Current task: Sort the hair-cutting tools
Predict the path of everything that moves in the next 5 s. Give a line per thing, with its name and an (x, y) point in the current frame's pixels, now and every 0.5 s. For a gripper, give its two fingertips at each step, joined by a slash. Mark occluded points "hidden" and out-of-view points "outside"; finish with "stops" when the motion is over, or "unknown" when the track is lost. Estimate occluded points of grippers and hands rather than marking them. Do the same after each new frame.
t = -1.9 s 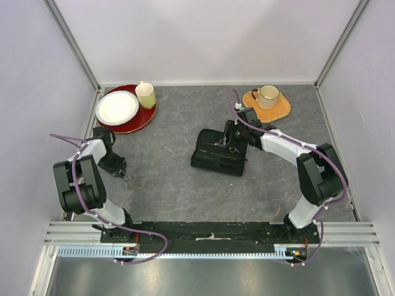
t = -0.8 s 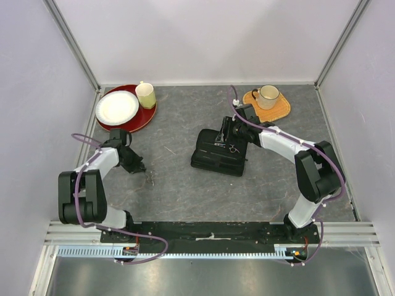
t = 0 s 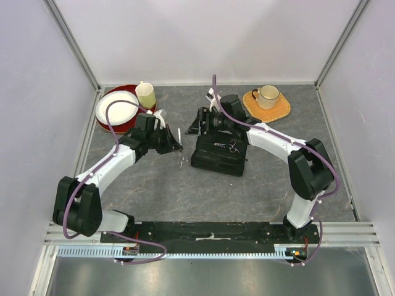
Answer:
large silver hair scissors: (181, 149) (185, 145) (189, 132) (205, 77) (213, 65) (213, 66) (212, 67) (209, 68) (203, 82) (195, 107) (193, 118)
robot's left gripper: (181, 148)/(181, 148) (189, 143)/(189, 143) (182, 130)/(193, 129) (180, 105)/(193, 108) (186, 86)/(193, 97) (195, 82)/(198, 90) (199, 81)/(200, 84) (201, 81)/(201, 81) (183, 84)/(183, 84) (185, 110)/(185, 110) (187, 120)/(187, 120)
robot's right gripper: (187, 133)/(196, 133) (183, 135)/(188, 135) (185, 124)/(185, 124) (203, 67)/(203, 67) (217, 49)/(217, 49) (221, 50)/(221, 50) (213, 53)/(213, 53) (211, 62)/(208, 54) (224, 72)/(235, 77) (234, 126)/(247, 130) (240, 140)/(250, 142)

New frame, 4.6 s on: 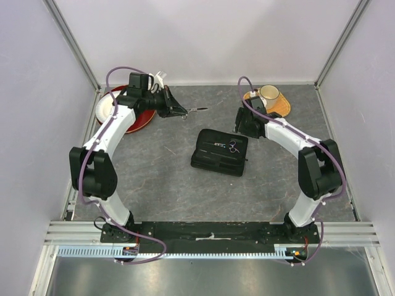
large silver hair scissors: (193, 111) (193, 119) (189, 118) (187, 129) (182, 143) (184, 148) (184, 148) (183, 150) (185, 149) (186, 148) (188, 148)
small silver hair scissors: (227, 146) (227, 146) (226, 146) (214, 150) stops
black zippered tool case: (220, 152) (220, 152) (219, 153) (211, 160) stops
robot's left gripper: (186, 113)/(186, 113) (187, 120)/(187, 120) (182, 119)/(182, 119) (180, 129)/(180, 129) (175, 142)/(175, 142) (177, 149)/(177, 149) (178, 148)/(178, 148) (177, 150)/(177, 150) (179, 149)/(179, 149) (181, 149)/(181, 149) (183, 150)/(183, 150)
robot's right gripper: (235, 131)/(248, 134) (241, 141)/(249, 143) (244, 144)/(244, 144) (229, 141)/(229, 141) (226, 141)/(236, 140) (224, 141)/(231, 142) stops

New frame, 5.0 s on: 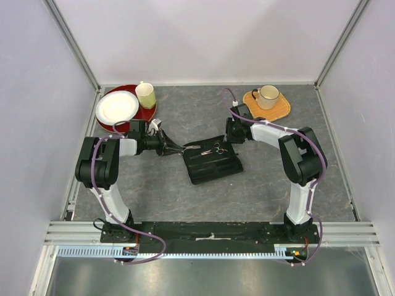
large silver hair scissors: (188, 148) (191, 149) (188, 151) (186, 153) (183, 155) (181, 157) (181, 157) (183, 155) (186, 155) (189, 153) (192, 153)
small silver hair scissors: (214, 150) (214, 151) (212, 152) (210, 153) (206, 155) stops
black zippered tool case: (212, 160) (213, 160) (211, 162) (210, 163) (206, 165) stops
robot's left gripper: (183, 150)/(183, 150) (185, 151)/(185, 151) (186, 156)/(187, 152) (181, 160)/(189, 150) (177, 162)/(188, 151) (163, 165)/(177, 154) (170, 166)/(174, 163) (171, 166)/(174, 164) (176, 165)/(176, 165) (180, 164)/(181, 164) (186, 161)/(187, 161)
robot's right gripper: (224, 141)/(230, 142) (228, 141)/(229, 142) (228, 141)/(228, 141) (225, 142)/(225, 142) (222, 143)/(226, 144) (223, 145)/(224, 146) stops

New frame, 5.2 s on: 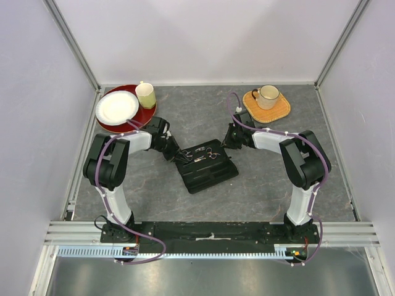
large silver hair scissors: (193, 153) (193, 153) (193, 153) (193, 155) (196, 160) (198, 165) (198, 165) (200, 164) (202, 162) (203, 162) hidden
small silver hair scissors: (206, 156) (206, 156) (207, 156) (206, 160) (202, 169) (199, 178) (199, 178) (202, 176) (206, 172) (207, 171) hidden
black zippered tool case: (206, 166) (206, 166) (206, 166) (203, 169) (196, 175) (188, 181) (188, 181) (193, 178) (200, 173) (203, 172) (204, 172)
robot's left gripper: (189, 160)/(189, 160) (189, 161)/(195, 156) (176, 145)/(190, 136) (169, 147)/(183, 141) (163, 168)/(178, 162) (146, 174)/(161, 167) (140, 181)/(147, 177) (157, 190)/(159, 189) (173, 163)/(178, 160) (183, 157)/(192, 153) (189, 157)/(196, 152)
robot's right gripper: (222, 146)/(222, 146) (219, 145)/(224, 147) (219, 139)/(226, 141) (212, 134)/(214, 135) (220, 147)/(221, 147) (219, 173)/(221, 173) (220, 167)/(222, 167) (215, 160)/(218, 160) (211, 160)/(214, 160) (213, 156)/(220, 156) (212, 154)/(220, 153)

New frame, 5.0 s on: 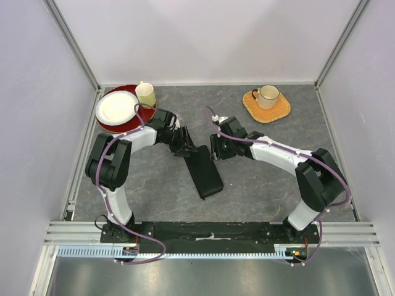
black zippered tool case: (204, 172) (200, 172) (200, 172) (202, 173) (206, 173) (211, 172) (215, 171) (216, 171) (216, 171) (216, 173) (215, 176)
robot's left gripper: (190, 155)/(197, 151) (193, 152)/(200, 148) (185, 167)/(194, 163) (192, 180)/(200, 177) (198, 182)/(204, 178) (202, 181)/(208, 177) (204, 178)/(209, 175) (204, 176)/(209, 174) (203, 177)/(208, 174) (203, 178)/(209, 176) (207, 182)/(212, 180)
robot's right gripper: (211, 158)/(219, 156) (206, 182)/(214, 177) (209, 183)/(216, 180) (202, 187)/(214, 182) (202, 198)/(216, 193) (203, 206)/(216, 203) (200, 200)/(209, 199) (197, 196)/(202, 197) (205, 198)/(205, 198) (202, 198)/(202, 198) (199, 202)/(199, 202)

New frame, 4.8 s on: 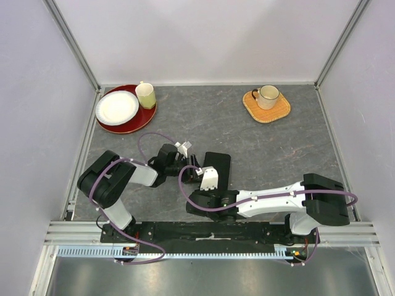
black zippered tool case: (215, 176) (215, 176) (216, 176) (217, 176) (213, 170) (204, 152) (197, 141) (193, 150) (186, 136) (181, 140) (180, 140)
robot's left gripper: (203, 181)/(210, 178) (212, 182)/(213, 181) (212, 182)/(213, 181) (213, 181)/(214, 180) (209, 173)/(211, 172) (200, 149)/(201, 149) (192, 145)/(194, 145) (189, 156)/(191, 155) (182, 142)/(184, 141) (176, 146)/(178, 146) (176, 147)/(178, 147)
robot's right gripper: (200, 201)/(200, 201) (198, 205)/(198, 205) (204, 214)/(204, 214) (209, 214)/(209, 214) (218, 209)/(218, 209) (213, 183)/(213, 183) (215, 165)/(215, 165) (212, 154)/(214, 153) (203, 176)/(214, 164) (187, 177)/(196, 161) (182, 174)/(186, 166)

